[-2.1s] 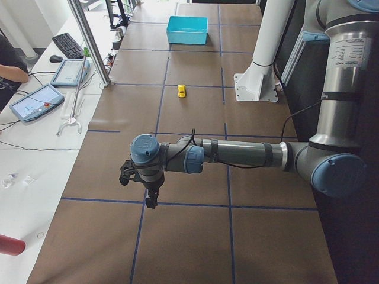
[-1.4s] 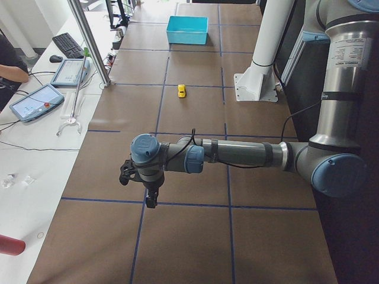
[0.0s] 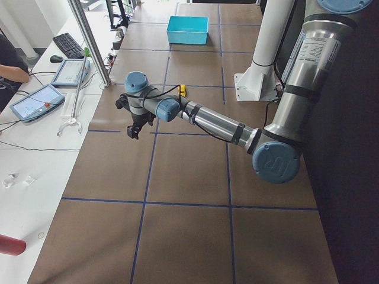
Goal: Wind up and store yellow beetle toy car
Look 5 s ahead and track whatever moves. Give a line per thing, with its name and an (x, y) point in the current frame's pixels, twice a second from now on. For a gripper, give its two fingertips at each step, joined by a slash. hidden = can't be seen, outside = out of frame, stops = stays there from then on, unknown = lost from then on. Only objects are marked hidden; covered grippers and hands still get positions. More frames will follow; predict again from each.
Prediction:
yellow beetle toy car: (182, 91) (182, 91) (182, 91) (182, 91) (182, 91) (182, 91) (182, 91) (182, 91) (181, 88) (181, 84) (180, 81)
robot's left gripper: (137, 138)/(150, 126) (151, 107)/(165, 98) (169, 79)/(182, 74) (176, 67)/(189, 63) (175, 69)/(188, 69) (174, 77)/(187, 78) (173, 82)/(186, 84) (173, 85)/(186, 87) (175, 87)/(187, 88) (178, 87)/(187, 88) (177, 78)/(184, 78)

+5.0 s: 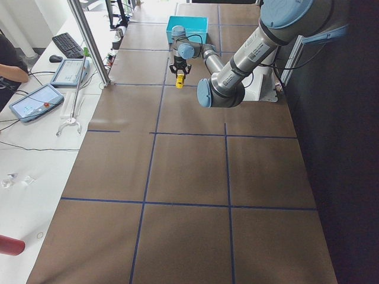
yellow beetle toy car: (180, 81) (180, 77) (180, 78) (179, 79) (179, 80) (179, 82) (178, 83) (177, 85) (176, 87) (176, 90) (175, 94)
robot's left gripper: (177, 78)/(184, 79) (177, 74)/(184, 74) (177, 76)/(184, 76) (177, 76)/(183, 77) (176, 77)/(183, 77) (176, 78)/(182, 78) (175, 79)/(182, 80) (174, 81)/(181, 81) (173, 83)/(180, 83) (173, 87)/(180, 87) (172, 91)/(179, 91)

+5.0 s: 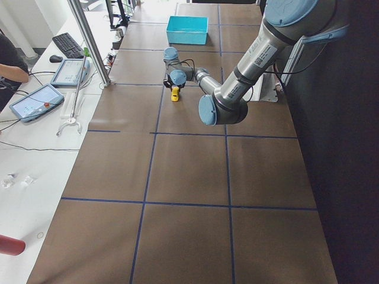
yellow beetle toy car: (175, 94) (175, 96) (175, 99) (175, 101) (177, 80) (179, 56) (179, 50) stops
robot's left gripper: (172, 91)/(179, 91) (172, 95)/(179, 94) (172, 97)/(179, 97) (172, 98)/(180, 98) (170, 97)/(182, 97) (170, 97)/(183, 97) (169, 97)/(182, 97) (164, 99)/(178, 98) (156, 108)/(170, 105) (149, 116)/(163, 110) (138, 124)/(152, 117)

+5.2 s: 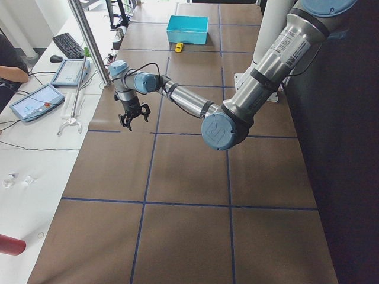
robot's left gripper: (132, 131)/(147, 122) (123, 166)/(136, 151) (130, 189)/(137, 170) (140, 203)/(143, 181) (144, 209)/(147, 188) stops
robot's right gripper: outside outside (179, 3)/outside (177, 9)/(169, 4) (178, 17)/(169, 14) (179, 25)/(168, 23) (179, 33)/(168, 31) (182, 38)/(171, 37) (183, 41)/(172, 40) (184, 43)/(173, 43) (184, 46)/(173, 45)

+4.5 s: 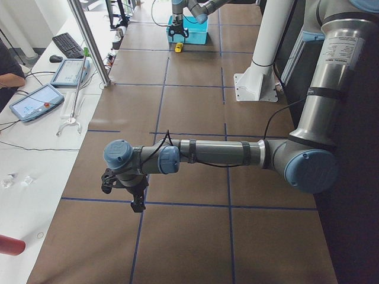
yellow beetle toy car: (179, 47) (179, 47) (179, 47) (179, 47) (178, 47) (179, 44) (182, 34) (185, 24) (188, 16) (188, 20) (188, 23)
robot's left gripper: (144, 209)/(147, 187) (144, 208)/(147, 187) (144, 208)/(147, 187) (144, 208)/(147, 187) (144, 208)/(147, 186) (144, 208)/(146, 186) (144, 207)/(146, 186) (153, 209)/(155, 187) (160, 209)/(162, 187) stops
robot's right gripper: (184, 43)/(173, 42) (184, 46)/(173, 45) (184, 48)/(173, 47) (184, 48)/(173, 48) (182, 49)/(176, 49) (181, 47)/(176, 46) (182, 38)/(176, 37) (186, 25)/(181, 24) (191, 17)/(185, 16) (192, 20)/(186, 20) (189, 26)/(184, 25)

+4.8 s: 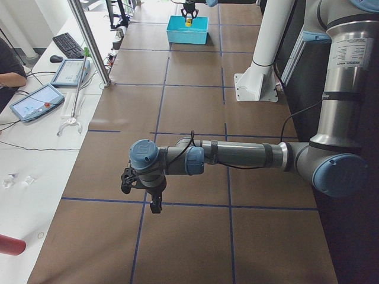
yellow beetle toy car: (188, 22) (188, 25) (187, 27) (187, 30) hidden hidden hidden hidden hidden hidden hidden
robot's right gripper: (190, 24)/(185, 23) (188, 29)/(183, 28) (189, 33)/(184, 33) (190, 34)/(184, 33) (191, 34)/(186, 34) (192, 34)/(186, 34) (194, 33)/(184, 32) (192, 28)/(182, 28) (188, 14)/(178, 12) (187, 2)/outside outside

